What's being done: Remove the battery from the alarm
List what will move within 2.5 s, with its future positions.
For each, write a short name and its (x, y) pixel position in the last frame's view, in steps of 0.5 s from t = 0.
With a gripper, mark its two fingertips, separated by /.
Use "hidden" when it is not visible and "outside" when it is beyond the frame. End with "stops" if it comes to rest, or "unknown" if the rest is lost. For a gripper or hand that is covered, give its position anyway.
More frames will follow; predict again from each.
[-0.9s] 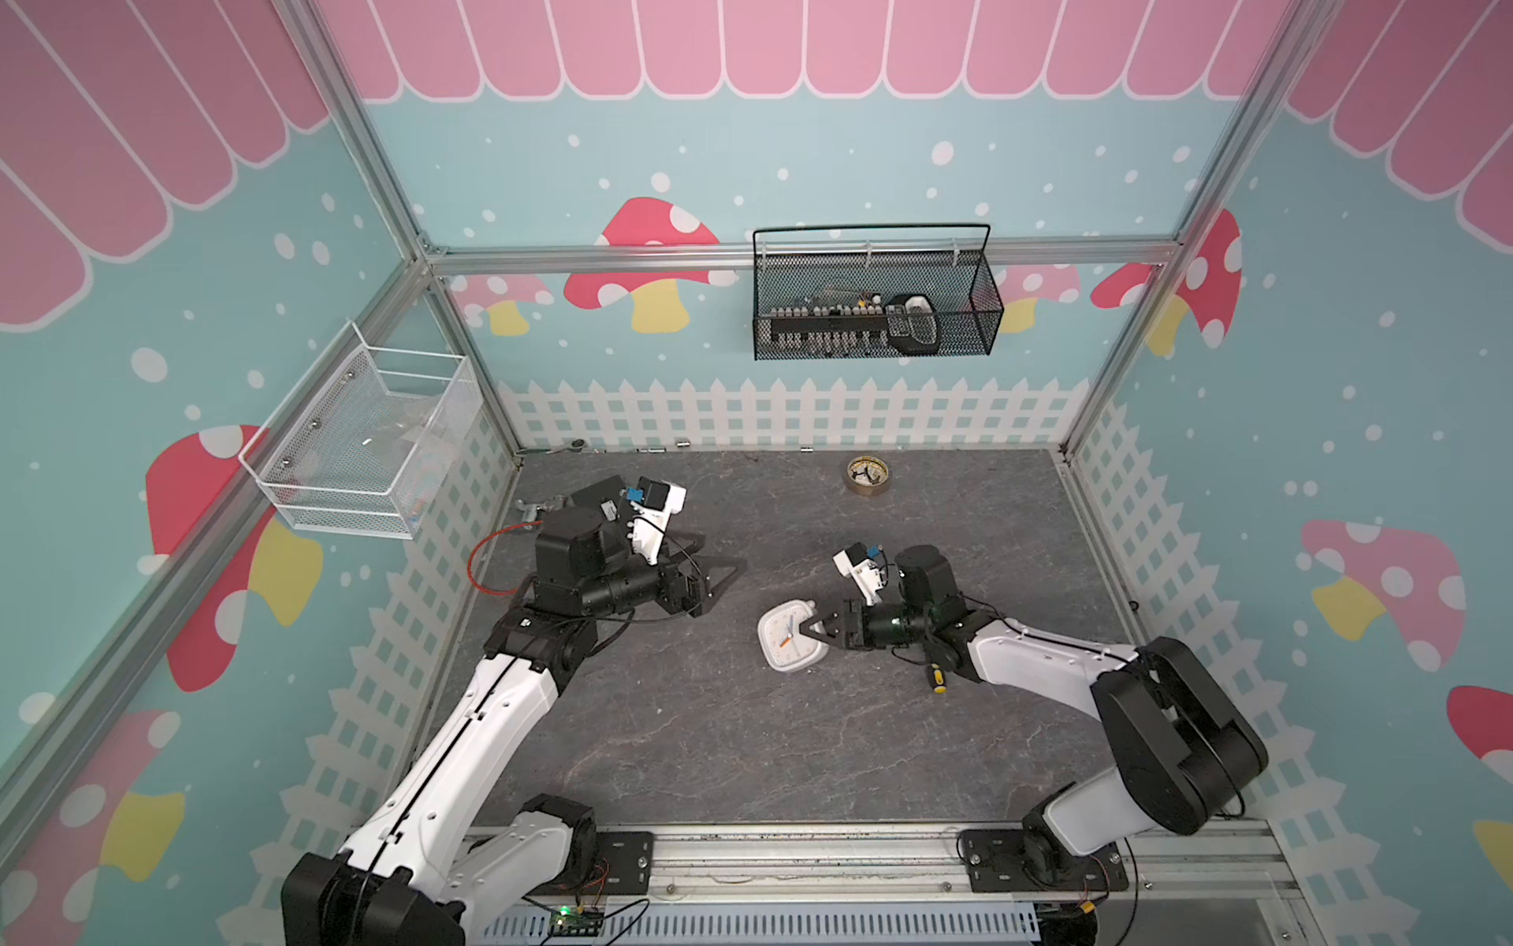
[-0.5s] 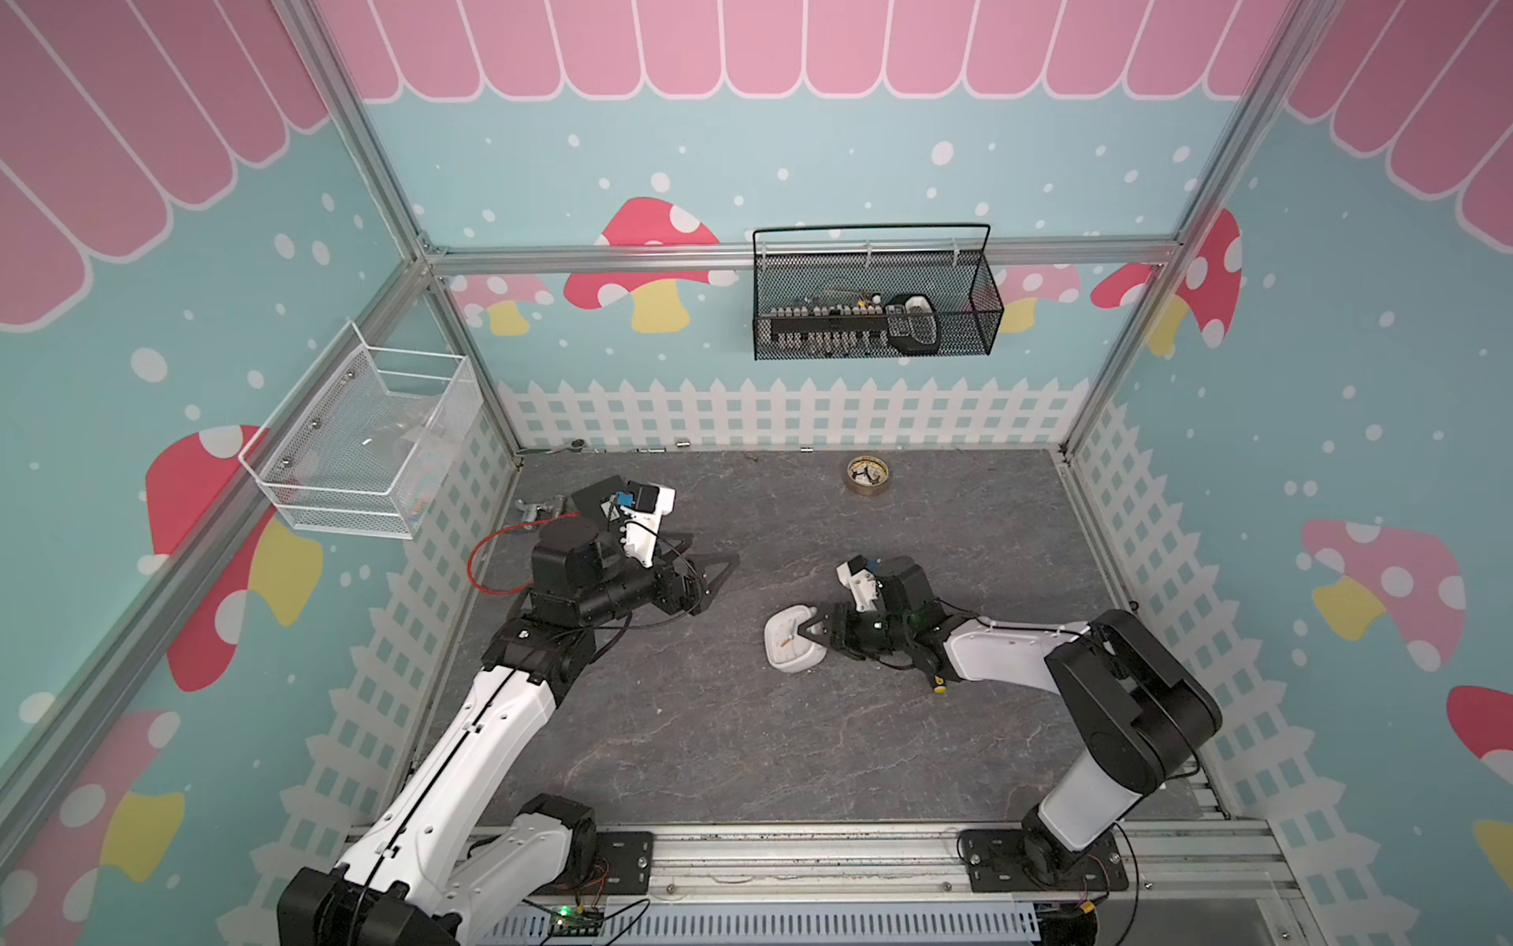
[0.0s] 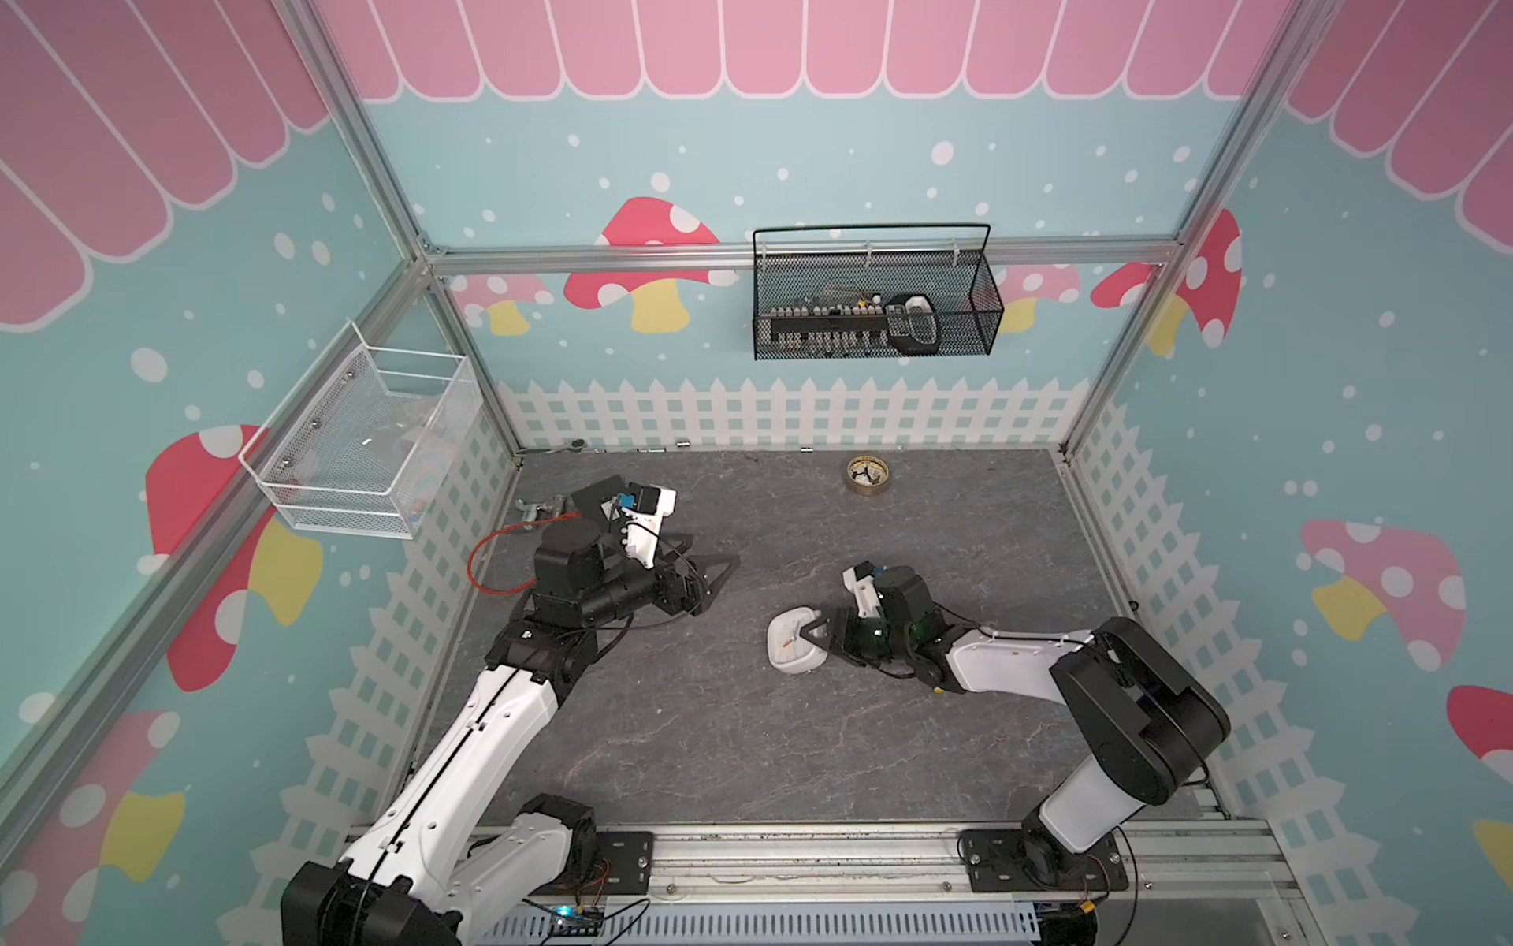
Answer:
robot's left gripper: (693, 539)/(736, 560) (692, 539)/(735, 559) (650, 534)/(705, 546) (576, 587)/(637, 571) (564, 586)/(625, 573) (580, 559)/(641, 553)
robot's right gripper: (804, 633)/(819, 640) (809, 645)/(836, 657) (864, 584)/(904, 589) (969, 604)/(1035, 602) (978, 572)/(1043, 570) (973, 568)/(1037, 565)

